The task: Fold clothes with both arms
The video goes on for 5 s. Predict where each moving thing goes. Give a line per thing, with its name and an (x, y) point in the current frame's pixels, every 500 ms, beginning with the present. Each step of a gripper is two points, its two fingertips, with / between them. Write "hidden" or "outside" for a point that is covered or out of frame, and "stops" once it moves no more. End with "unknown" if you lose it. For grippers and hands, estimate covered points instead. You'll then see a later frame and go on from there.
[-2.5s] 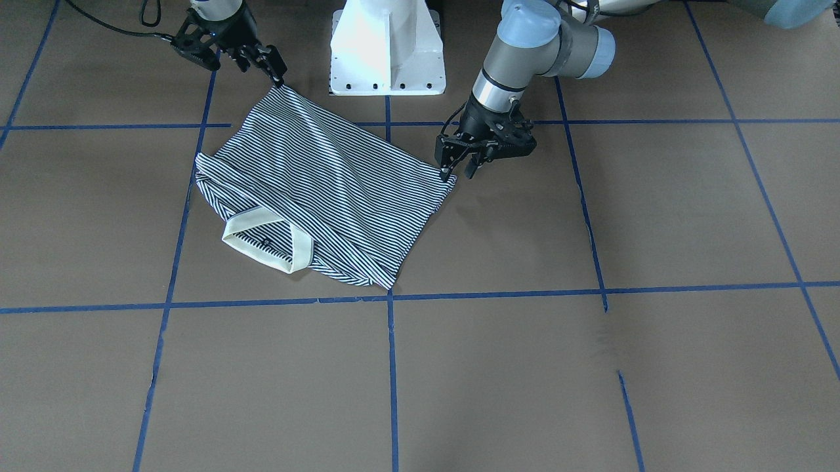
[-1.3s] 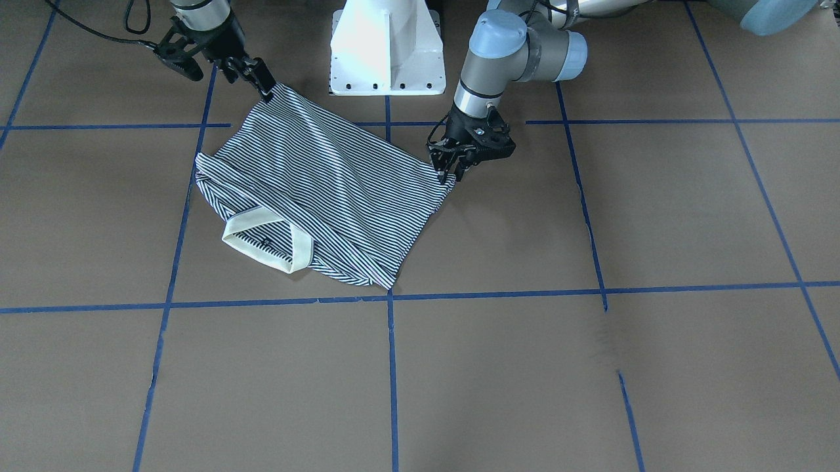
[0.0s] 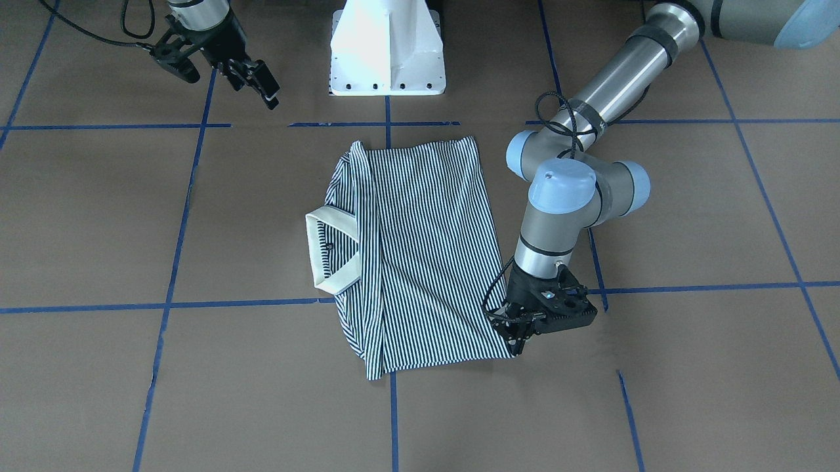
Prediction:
robot's left gripper: (513, 352)/(512, 353) (508, 346)/(489, 347) (524, 284)/(505, 281) (528, 278)/(509, 276) (527, 277)/(508, 275) (526, 276)/(507, 274) (524, 274)/(505, 272) (530, 266)/(510, 264) (534, 261)/(514, 258) stops
robot's right gripper: (273, 106)/(242, 89) (305, 132)/(272, 117) (361, 150)/(319, 143) (378, 152)/(335, 149) (375, 151)/(333, 151) (341, 159)/(298, 157) (313, 149)/(269, 149) (358, 166)/(314, 167) (374, 189)/(331, 191) (362, 200)/(318, 201) (322, 211)/(276, 212)

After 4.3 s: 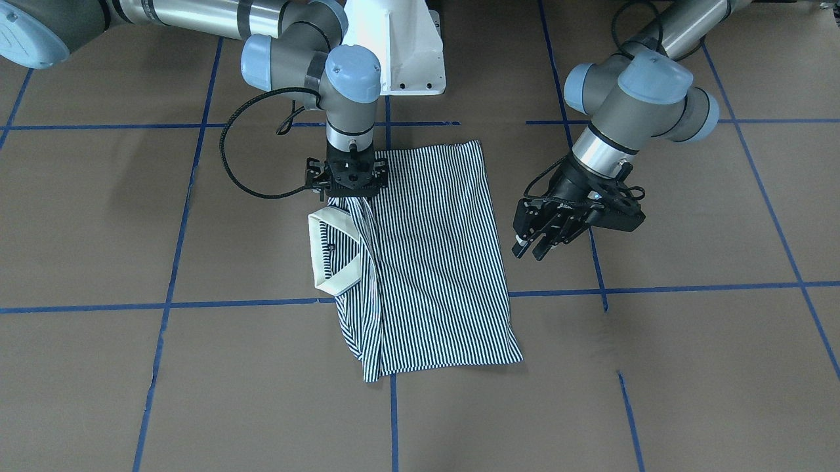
robot's left gripper: (534, 261)/(515, 258) (534, 260)/(515, 258) (534, 260)/(514, 257) (535, 256)/(515, 252) (537, 254)/(518, 251) (537, 254)/(518, 250) (538, 253)/(519, 250) (542, 253)/(523, 250) (551, 243)/(532, 240) (534, 191)/(517, 189) (489, 154)/(473, 155)
robot's right gripper: (368, 196)/(325, 198) (338, 210)/(294, 210) (322, 210)/(275, 210) (364, 194)/(325, 183) (370, 184)/(342, 170) (364, 173)/(338, 157) (364, 170)/(339, 155) (354, 166)/(350, 164) (355, 166)/(353, 165) (354, 161)/(352, 159) (353, 158)/(352, 157)

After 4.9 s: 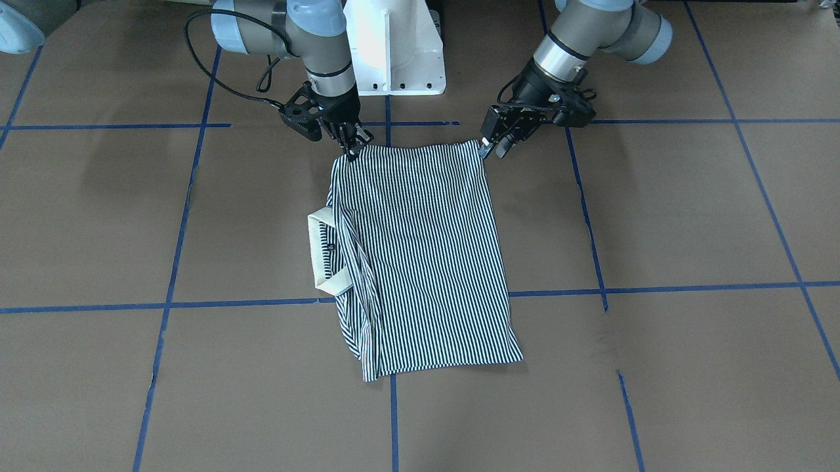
striped shirt with white collar: (415, 258) (415, 258) (415, 257) (414, 256) (407, 246) (396, 231) (388, 219) (393, 239) (396, 255) (393, 258) (391, 260)
robot's left gripper: (497, 159)/(480, 159) (481, 147)/(464, 149) (482, 149)/(466, 152) (476, 152)/(475, 152) (467, 141)/(467, 141) (456, 111)/(455, 111) (465, 141)/(465, 141) (468, 180)/(467, 180) (478, 260)/(476, 260) (518, 325)/(496, 328) (500, 278)/(483, 279)
robot's right gripper: (353, 158)/(352, 157) (354, 157)/(352, 155) (353, 154)/(352, 153) (352, 153)/(350, 152) (345, 142)/(343, 140) (329, 105)/(327, 104) (321, 140)/(319, 139) (334, 216)/(332, 214) (351, 284)/(348, 281) (346, 338)/(325, 320) (335, 337)/(296, 305)

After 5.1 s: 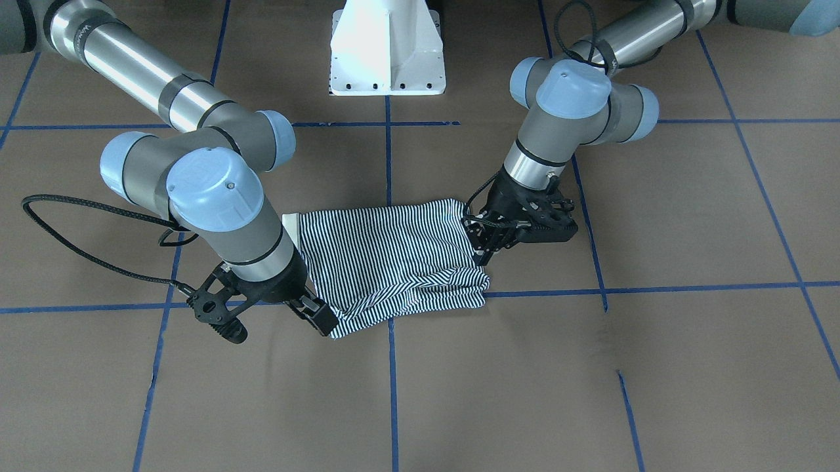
striped shirt with white collar: (390, 261) (390, 262) (395, 259) (402, 256) stops
robot's left gripper: (483, 266)/(473, 266) (441, 228)/(440, 228) (453, 220)/(452, 220) (470, 219)/(470, 219) (472, 208)/(471, 208) (460, 233)/(459, 233) (462, 252)/(462, 252) (459, 282)/(458, 282) (481, 355)/(481, 355) (506, 360)/(506, 360) (619, 319)/(619, 319)
robot's right gripper: (328, 330)/(289, 299) (318, 319)/(281, 289) (318, 314)/(280, 286) (315, 311)/(277, 283) (313, 311)/(275, 283) (306, 309)/(269, 281) (304, 305)/(267, 277) (300, 303)/(263, 276) (297, 299)/(261, 272) (287, 298)/(250, 272) (173, 311)/(130, 291)

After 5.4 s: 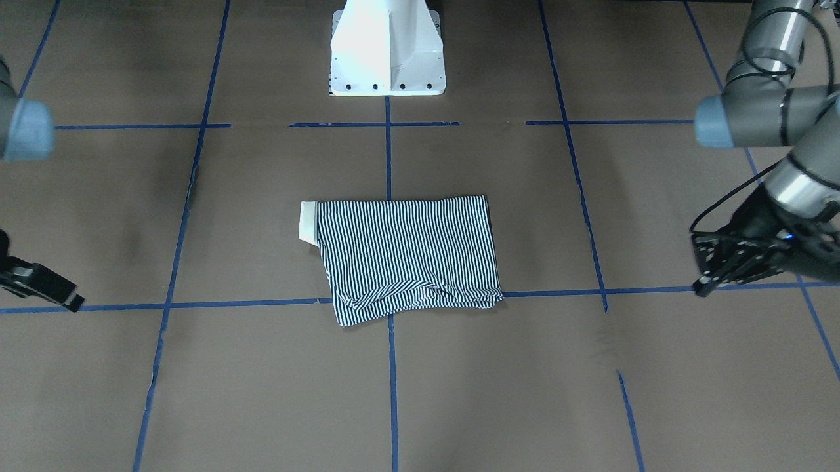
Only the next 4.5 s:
robot's left gripper: (765, 277)/(765, 277) outside outside outside outside outside outside outside outside/(835, 133) outside/(835, 134)
robot's right gripper: (20, 294)/outside outside outside outside stops

